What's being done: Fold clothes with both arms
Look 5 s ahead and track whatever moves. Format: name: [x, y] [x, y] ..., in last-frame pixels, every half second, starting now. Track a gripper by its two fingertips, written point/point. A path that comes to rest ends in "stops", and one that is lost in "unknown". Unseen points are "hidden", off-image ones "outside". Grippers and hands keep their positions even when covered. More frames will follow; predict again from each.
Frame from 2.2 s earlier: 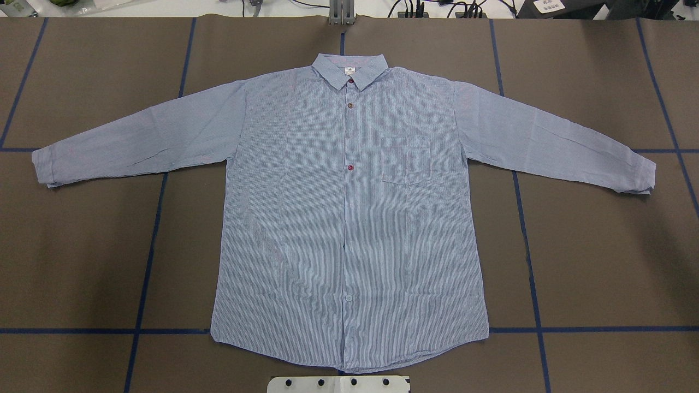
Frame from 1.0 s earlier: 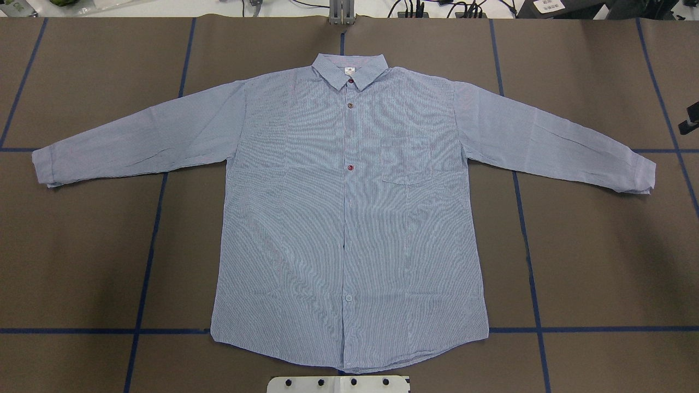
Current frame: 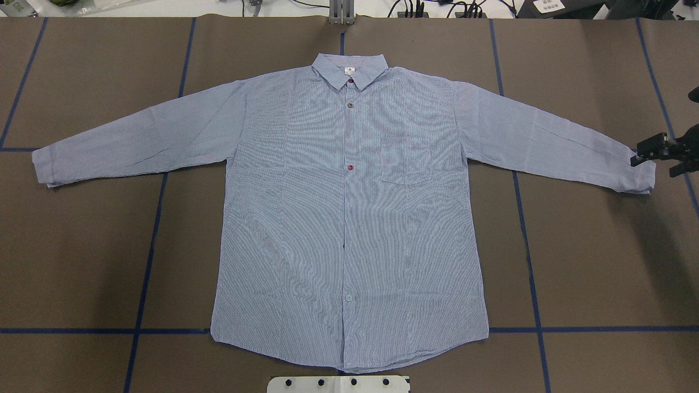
light blue striped shirt: [347, 203] [347, 203] [347, 203] [347, 203] [344, 203] [338, 203] [328, 205] [322, 208] stops
robot's right gripper: [633, 164]/[670, 174] [631, 176]/[667, 188] [626, 182]/[660, 192] [637, 187]/[643, 189] [629, 166]/[631, 167] [550, 125]/[552, 126] [424, 110]/[426, 111] [332, 103]/[334, 105] [303, 107]/[305, 108] [277, 113]/[298, 125] [280, 101]/[317, 124]

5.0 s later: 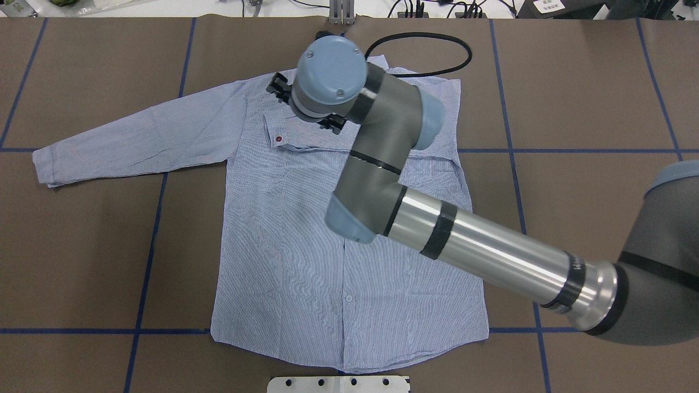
light blue striped shirt: [320, 209] [320, 209] [320, 209] [320, 209] [321, 209] [323, 209] [328, 209] [338, 213] [348, 218] stops
robot's left gripper: outside outside/[35, 113] [16, 144]/[48, 139] [29, 164]/[59, 159] [32, 174]/[55, 170] [53, 165]/[54, 165] [103, 128]/[103, 128] [223, 120]/[223, 120] [336, 115]/[336, 115] [394, 104]/[394, 104] [412, 120]/[414, 118]
robot's right gripper: [286, 100]/[323, 123] [408, 89]/[444, 108] [477, 96]/[515, 111] [484, 99]/[522, 114] [483, 98]/[521, 113] [482, 97]/[520, 112] [491, 96]/[529, 111] [517, 104]/[556, 120] [533, 109]/[572, 124] [539, 106]/[578, 121] [542, 100]/[582, 116]

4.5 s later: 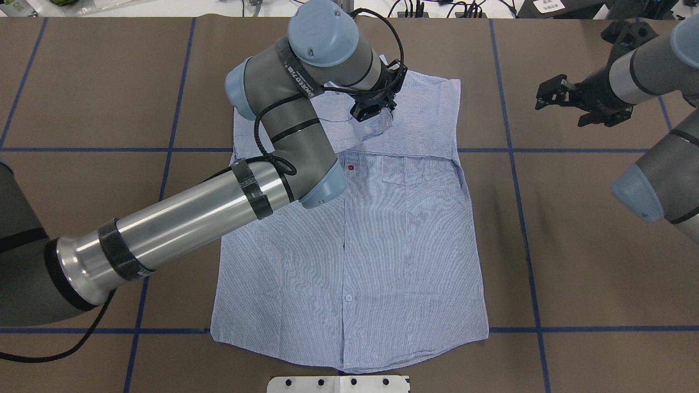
robot's left gripper: [391, 105]/[391, 105] [411, 118]/[412, 117] [412, 133]/[437, 107] [361, 146]/[387, 123] [281, 157]/[308, 140] [267, 161]/[295, 146] [266, 162]/[293, 146] [265, 162]/[293, 147] [259, 182]/[286, 165] [235, 265]/[264, 247] [213, 316]/[244, 300]
robot's right gripper: [538, 106]/[578, 121] [542, 101]/[582, 116] [523, 122]/[563, 137] [448, 205]/[485, 226] [445, 295]/[483, 318] [461, 314]/[498, 338] [464, 314]/[496, 338] [472, 319]/[488, 332] [480, 322]/[481, 323] [485, 320]/[486, 321] [486, 321]/[486, 322]

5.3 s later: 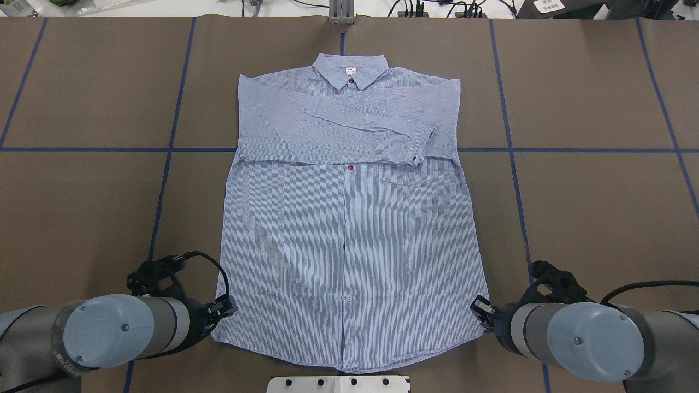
light blue striped shirt: [348, 218] [348, 218] [348, 218] [348, 218] [348, 210] [348, 195] [347, 181] [347, 163] [347, 145] [346, 127] [346, 125]
robot's left gripper: [202, 326]/[232, 310] [202, 338]/[229, 324] [205, 341]/[228, 330] [208, 339]/[221, 332] [222, 335]/[222, 335] [231, 315]/[231, 315] [237, 206]/[237, 206] [217, 110]/[217, 110] [221, 60]/[221, 60] [231, 54]/[231, 54] [235, 47]/[238, 46]
robot's right gripper: [485, 322]/[486, 322] [485, 322]/[486, 322] [485, 322]/[486, 322] [485, 322]/[485, 323] [484, 322]/[484, 322] [476, 309]/[477, 309] [458, 224]/[459, 225] [477, 141]/[478, 141] [489, 96]/[490, 96] [468, 85]/[468, 85] [454, 78]/[457, 80]

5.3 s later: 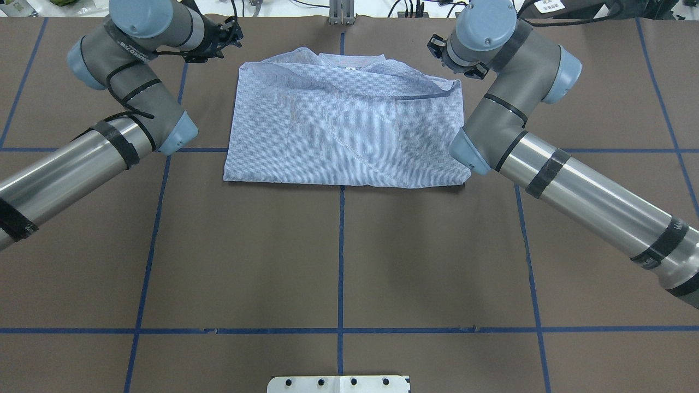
light blue striped shirt: [346, 123] [346, 123] [346, 123] [346, 123] [346, 123] [346, 123] [343, 127] [354, 180] [362, 215] [369, 241] [375, 266]
robot's left gripper: [222, 56]/[238, 46] [209, 63]/[226, 53] [202, 68]/[219, 58] [201, 69]/[218, 60] [203, 68]/[220, 59] [203, 68]/[220, 58] [204, 66]/[221, 57] [204, 65]/[222, 55] [182, 118]/[200, 106] [203, 188]/[222, 171] [234, 229]/[254, 212]
robot's right gripper: [445, 63]/[455, 69] [431, 102]/[463, 124] [430, 142]/[462, 166] [440, 147]/[468, 174] [447, 159]/[473, 184] [455, 168]/[466, 181] [450, 180]/[450, 181] [421, 276]/[421, 276] [417, 389]/[418, 390] outside [428, 359]/outside

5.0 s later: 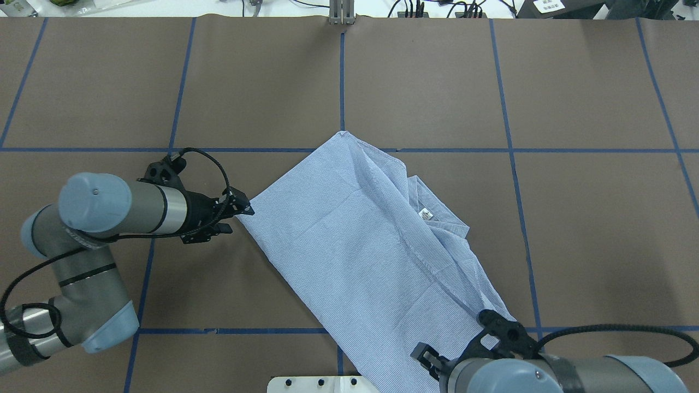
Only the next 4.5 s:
light blue striped shirt: [376, 267] [366, 259] [356, 250] [343, 226] [334, 205] stops
robot's left gripper: [236, 229]/[256, 212] [249, 227]/[266, 213] [254, 206]/[255, 206] [266, 131]/[266, 131] [267, 91]/[279, 85] [215, 110]/[235, 100] [195, 119]/[215, 109] stops
robot's right gripper: [428, 354]/[472, 390] [437, 307]/[477, 343] [438, 299]/[477, 336] [439, 278]/[477, 315] [423, 261]/[458, 299] [378, 256]/[415, 285] [372, 282]/[415, 291] [367, 290]/[410, 292] [408, 297]/[452, 294] [439, 300]/[486, 297]

